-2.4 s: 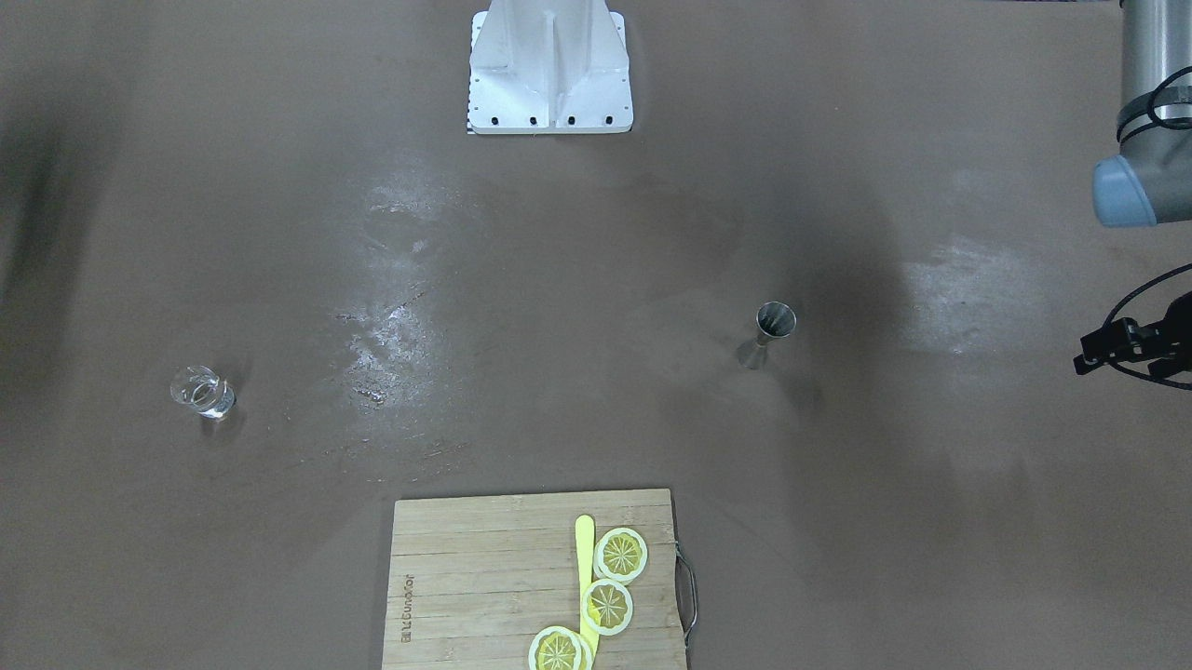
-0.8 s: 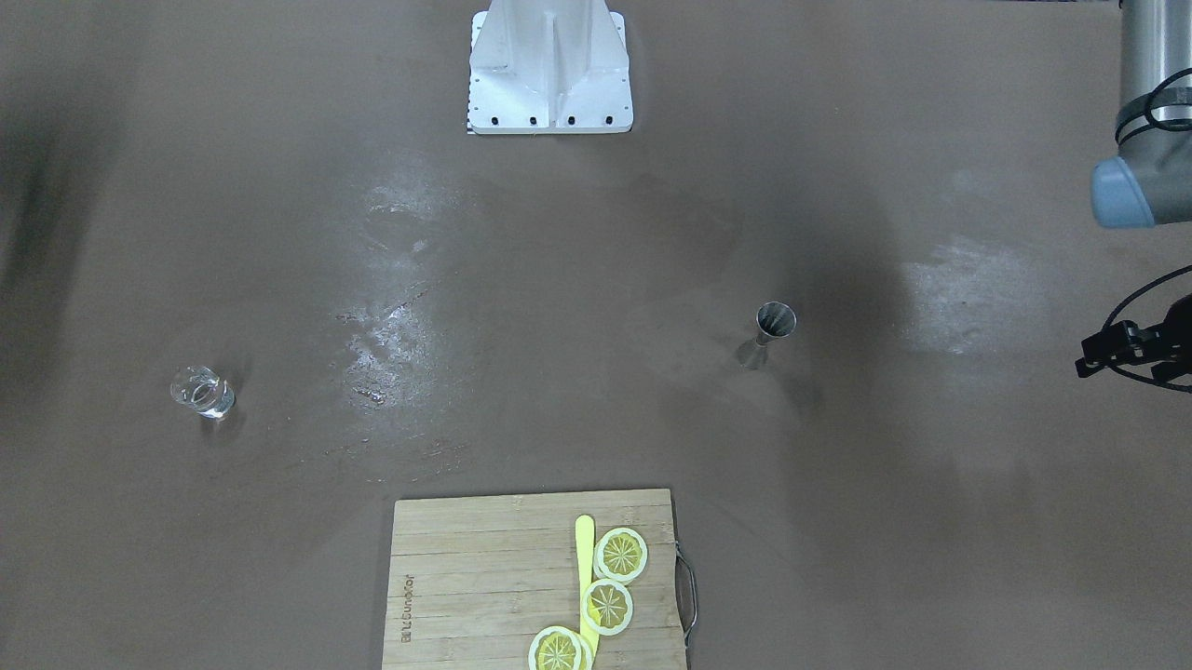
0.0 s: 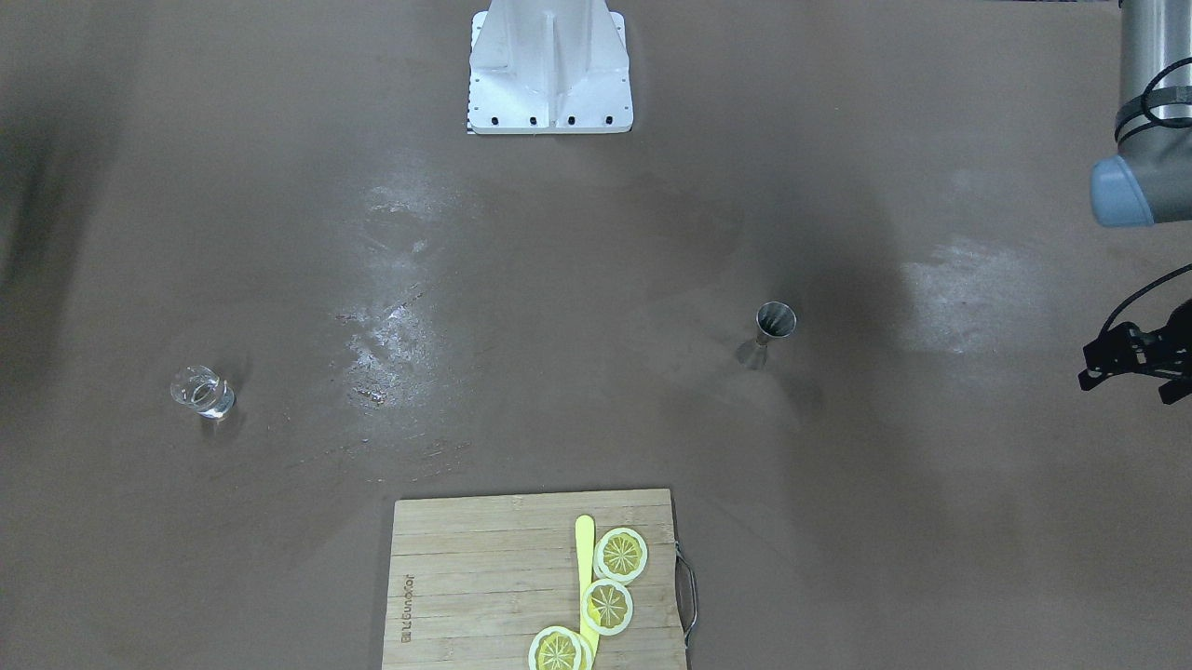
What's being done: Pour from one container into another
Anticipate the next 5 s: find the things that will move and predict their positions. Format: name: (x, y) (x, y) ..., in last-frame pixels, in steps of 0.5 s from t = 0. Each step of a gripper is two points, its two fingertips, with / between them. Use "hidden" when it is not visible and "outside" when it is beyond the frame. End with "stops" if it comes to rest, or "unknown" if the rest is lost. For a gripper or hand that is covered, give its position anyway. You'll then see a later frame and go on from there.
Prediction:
robot's left gripper: (1158, 398)/(1083, 383) (1144, 394)/(1067, 363) (1045, 320)/(972, 279) (996, 293)/(914, 262) (1002, 257)/(913, 234) (955, 230)/(871, 209) (942, 200)/(860, 179) (926, 193)/(846, 177) (915, 194)/(835, 183) (907, 218)/(830, 219) (876, 229)/(806, 231)
robot's right gripper: outside outside outside outside outside outside (129, 296)/(72, 351) (136, 299)/(91, 362) (130, 317)/(95, 380) (145, 335)/(114, 396) (168, 341)/(144, 404)

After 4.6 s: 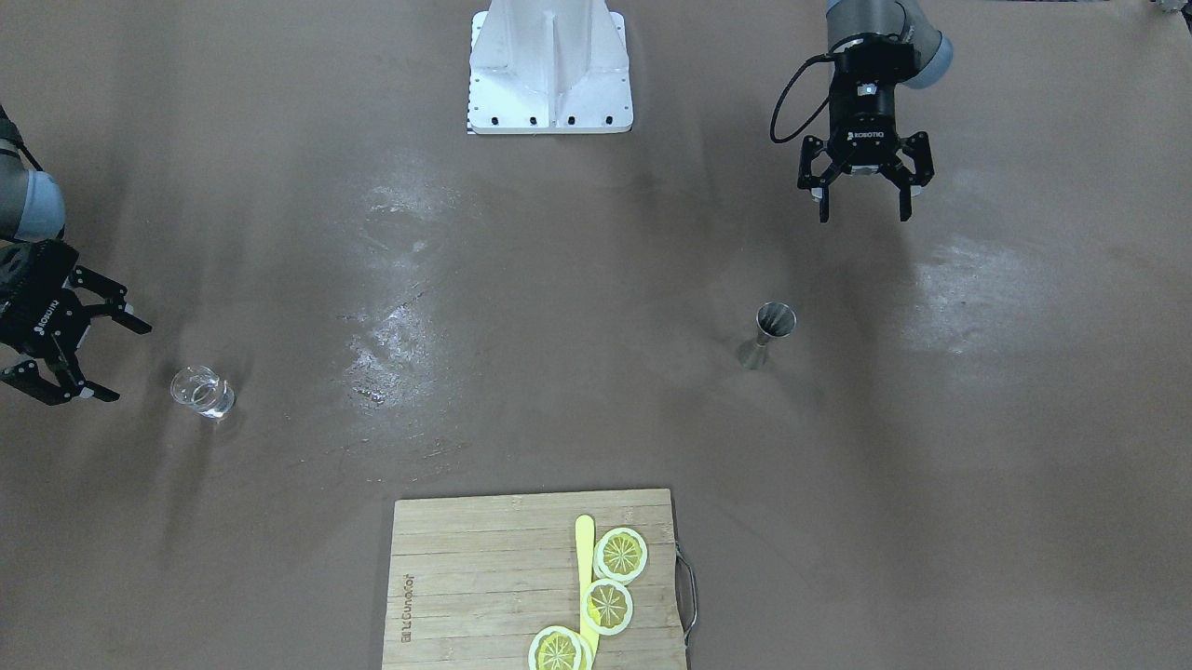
steel double-cone jigger: (767, 333) (767, 333) (767, 333) (767, 333) (767, 333) (767, 333) (767, 333) (767, 333) (766, 333) (754, 320) (726, 290)
robot's left gripper: (903, 220)/(828, 221) (870, 231)/(800, 233) (818, 250)/(752, 252) (796, 273)/(730, 278) (789, 303)/(723, 312) (793, 331)/(730, 341) (793, 344)/(733, 353) (792, 350)/(742, 360) (788, 352)/(747, 361) (766, 354)/(752, 357) (738, 323)/(722, 326)
robot's right gripper: (148, 334)/(118, 396) (171, 342)/(148, 405) (189, 348)/(172, 410) (205, 344)/(191, 405) (209, 349)/(196, 409) (208, 363)/(194, 423) (216, 362)/(205, 422) (223, 355)/(215, 412) (217, 361)/(208, 411) stops

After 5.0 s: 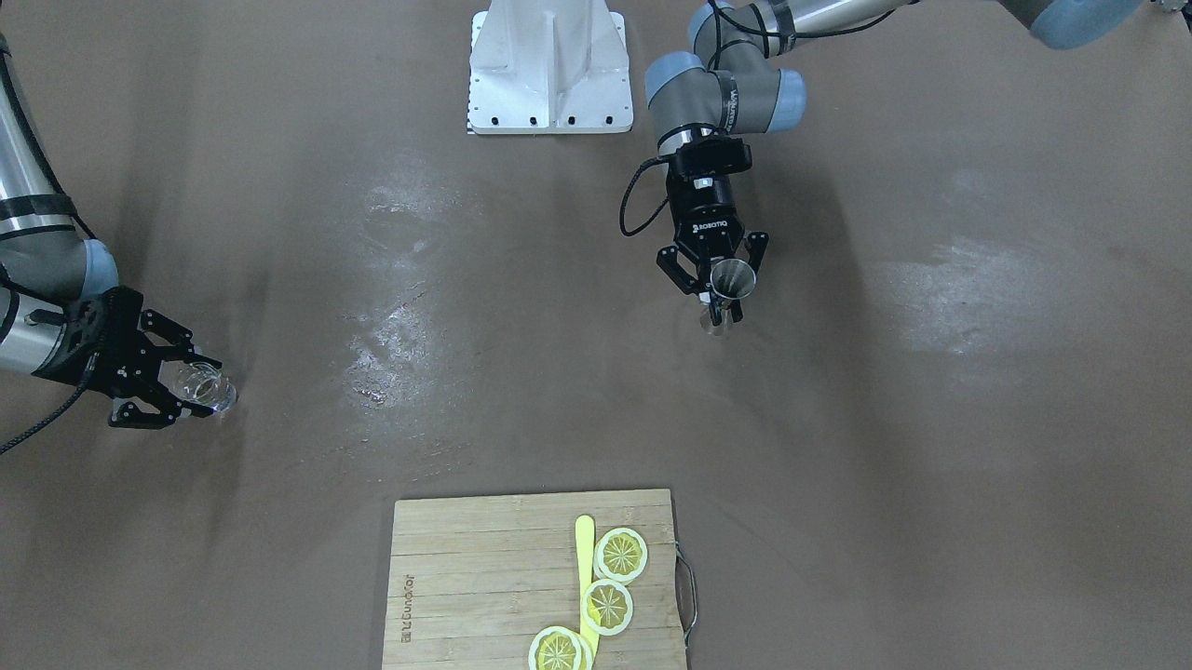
small clear glass cup: (207, 387) (194, 393) (182, 399) (170, 405) (171, 393) (178, 356) (191, 301) (246, 292) (305, 288) (330, 287) (344, 286)
steel double-cone jigger: (726, 290) (696, 270) (665, 250) (635, 230) (560, 246) (515, 268) (494, 294) (488, 300) stops
robot's left gripper: (739, 324)/(723, 327) (696, 293)/(678, 296) (666, 282)/(648, 283) (618, 267)/(600, 265) (557, 276)/(539, 273) (523, 305)/(505, 303) (509, 328)/(491, 326) (506, 343)/(489, 341) (496, 342)/(479, 340) stops
robot's right gripper: (219, 367)/(211, 411) (219, 374)/(213, 407) (203, 384)/(196, 418) (181, 406)/(168, 443) (195, 401)/(181, 441) (196, 342)/(181, 386) (218, 292)/(201, 337) (270, 273)/(253, 318) (324, 283)/(308, 326) (349, 283)/(333, 325) (357, 286)/(341, 327)

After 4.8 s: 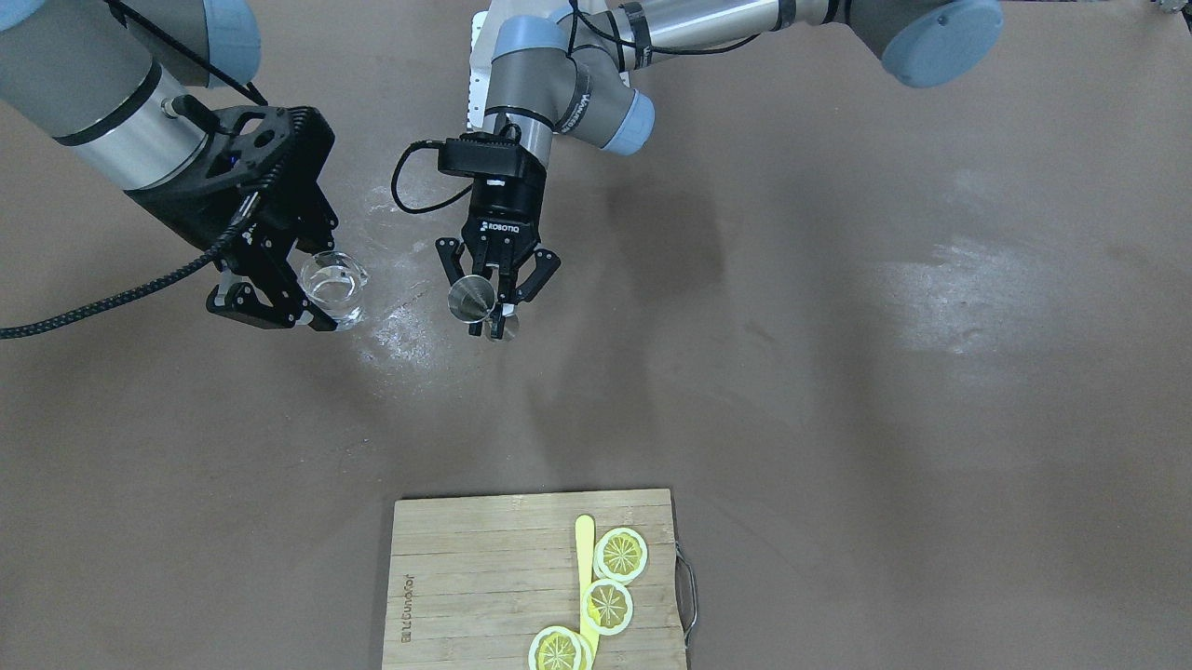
small clear glass cup: (335, 287) (363, 283) (389, 281) (409, 281) (417, 289) (425, 298) (433, 306) stops
robot's right gripper: (353, 286)/(337, 328) (370, 284)/(354, 325) (390, 280)/(380, 319) (400, 278)/(394, 318) (418, 290)/(412, 331) (421, 301)/(415, 341) (427, 305)/(422, 346) (431, 306)/(427, 345) (425, 304)/(423, 344) stops

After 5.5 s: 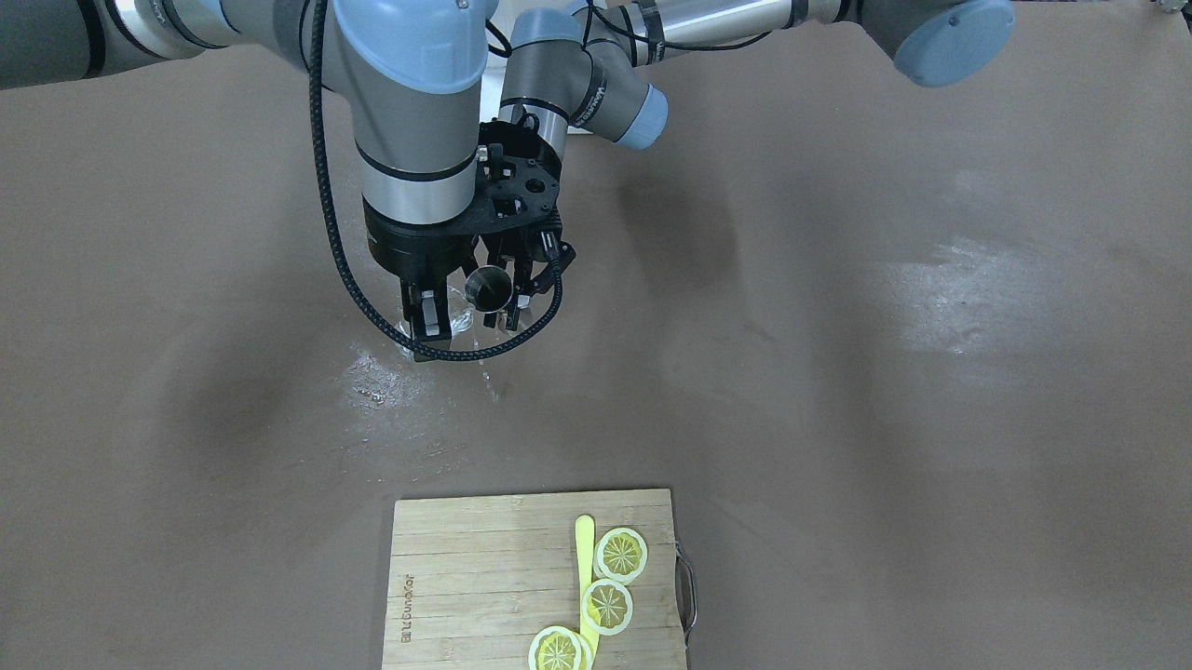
small clear glass cup: (434, 318) (438, 309) (442, 299) (445, 291) (446, 287) (446, 283) (444, 278) (424, 274) (362, 282) (300, 289) (260, 292)
robot's right gripper: (421, 316)/(428, 357) (423, 308)/(432, 348) (440, 288)/(451, 328) (435, 278)/(446, 318) (436, 275)/(447, 314) (431, 275)/(444, 313) (435, 272)/(446, 311) (413, 271)/(422, 311) (340, 271)/(342, 315) (292, 288)/(289, 333) (271, 287)/(268, 330)

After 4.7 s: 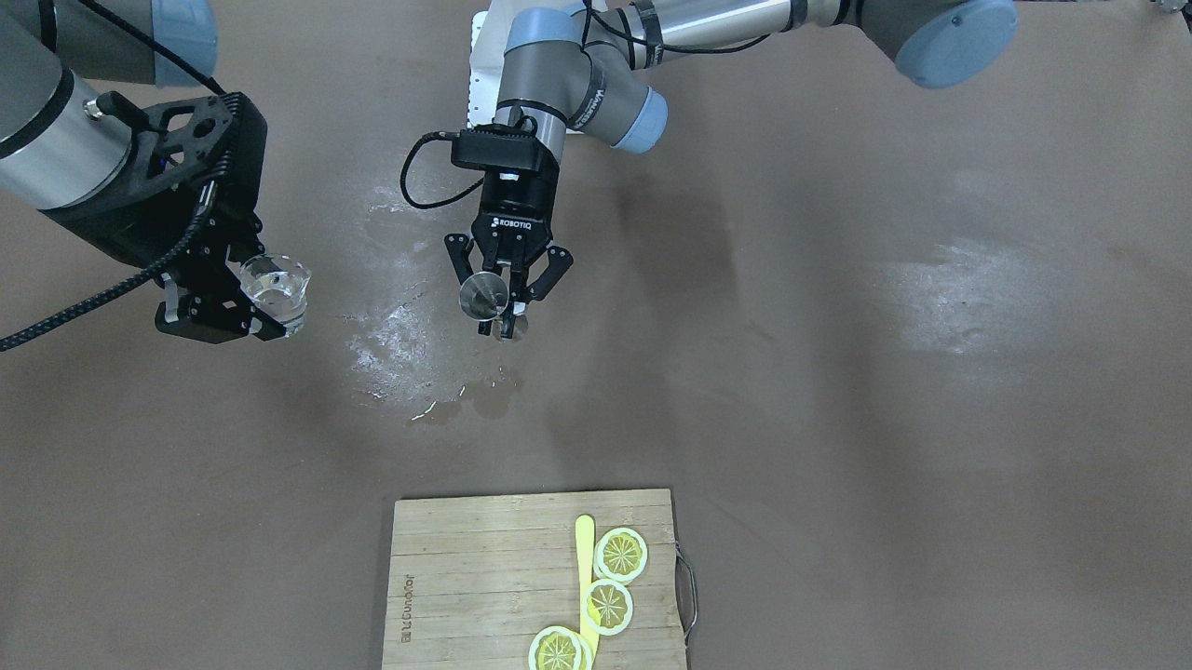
small clear glass cup: (274, 292) (250, 292) (199, 297) (164, 317) (152, 349) (165, 357) (186, 360) (219, 357) (252, 354) stops
steel double-cone jigger: (490, 303) (493, 300) (568, 300) (685, 307) (828, 319) (909, 309) (968, 301) (998, 297) (1029, 292) (1008, 302) (993, 309)
robot's left gripper: (505, 340)/(487, 337) (509, 338)/(491, 335) (550, 339)/(532, 337) (671, 349)/(653, 345) (824, 351)/(806, 347) (941, 333)/(924, 331) (1041, 324)/(1024, 324) (1051, 310)/(1036, 313) (1037, 316)/(1024, 319) (1007, 326)/(995, 329) (992, 331)/(980, 334)
robot's right gripper: (286, 289)/(283, 334) (257, 284)/(254, 325) (207, 279)/(203, 319) (184, 307)/(180, 345) (169, 341)/(167, 376) (182, 350)/(182, 384) (218, 355)/(220, 388) (250, 351)/(254, 382) (262, 347)/(266, 377) stops

